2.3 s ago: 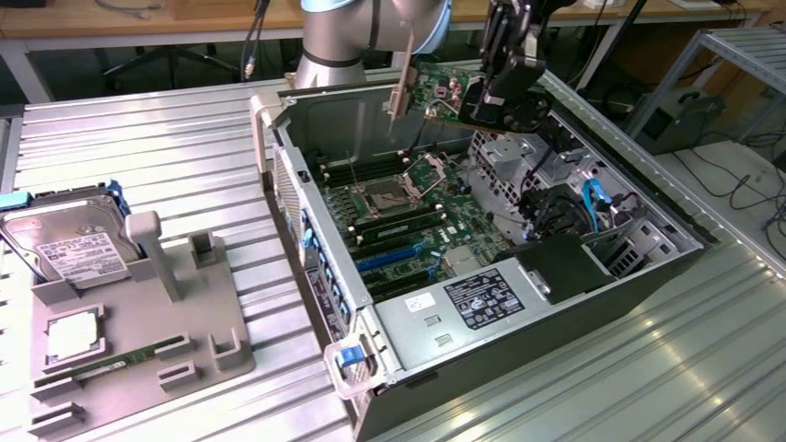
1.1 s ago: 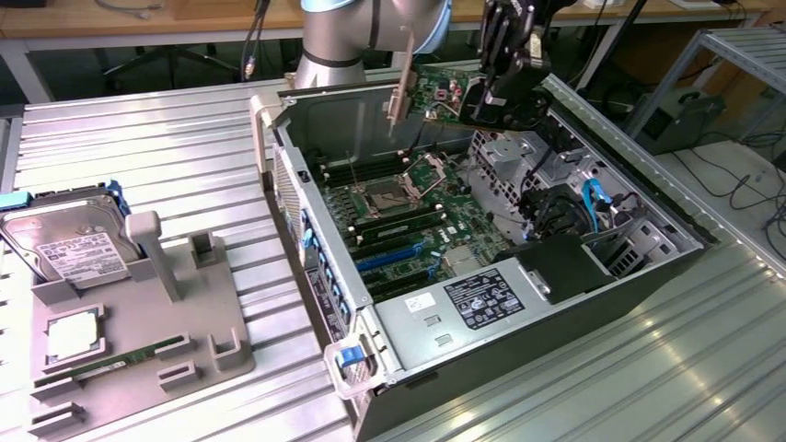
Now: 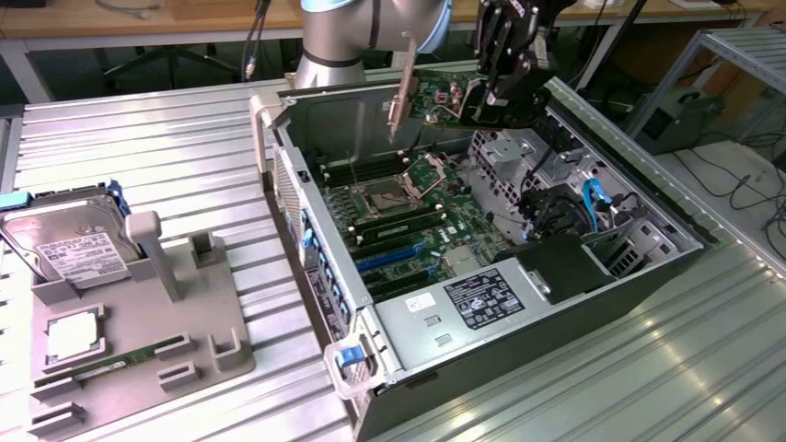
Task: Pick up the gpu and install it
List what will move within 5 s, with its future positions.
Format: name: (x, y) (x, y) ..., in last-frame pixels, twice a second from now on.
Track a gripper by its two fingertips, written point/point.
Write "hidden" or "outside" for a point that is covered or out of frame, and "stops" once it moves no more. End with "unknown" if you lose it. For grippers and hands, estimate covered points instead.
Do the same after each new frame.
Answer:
green graphics card with fan: (472, 101) (471, 102) (470, 104) (469, 108) (467, 112) (465, 117) (463, 122) (462, 124) stops
gripper: (479, 108)/(484, 119) (478, 109)/(484, 119) (478, 110)/(485, 121) (477, 112)/(485, 123) (476, 116)/(485, 126) (473, 122)/(482, 132) (471, 125)/(480, 135) (470, 128)/(479, 138) stops

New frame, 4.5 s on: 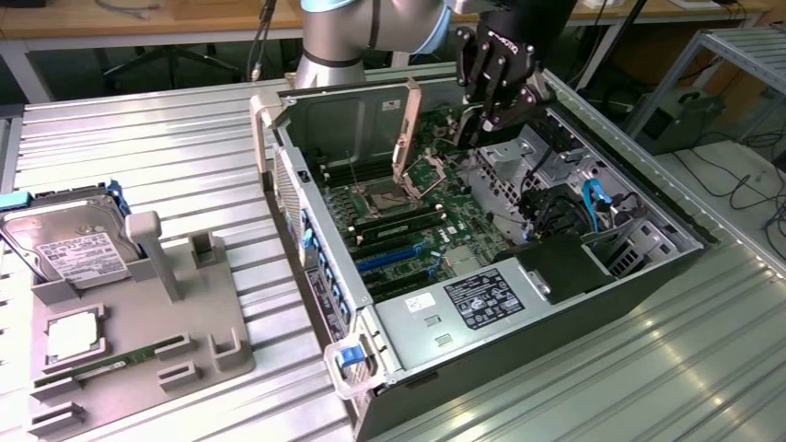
green graphics card with fan: (459, 128) (459, 129) (458, 131) (457, 133) (457, 134) (456, 136) (456, 138) (456, 139) (455, 141) stops
gripper: (469, 132)/(478, 142) (468, 134)/(477, 144) (468, 135)/(476, 145) (467, 137)/(476, 147) (467, 138)/(475, 148) (466, 140)/(475, 150) (466, 141)/(474, 151) (465, 143)/(473, 153) (464, 144)/(472, 154) (463, 147)/(471, 157) (462, 151)/(470, 161)

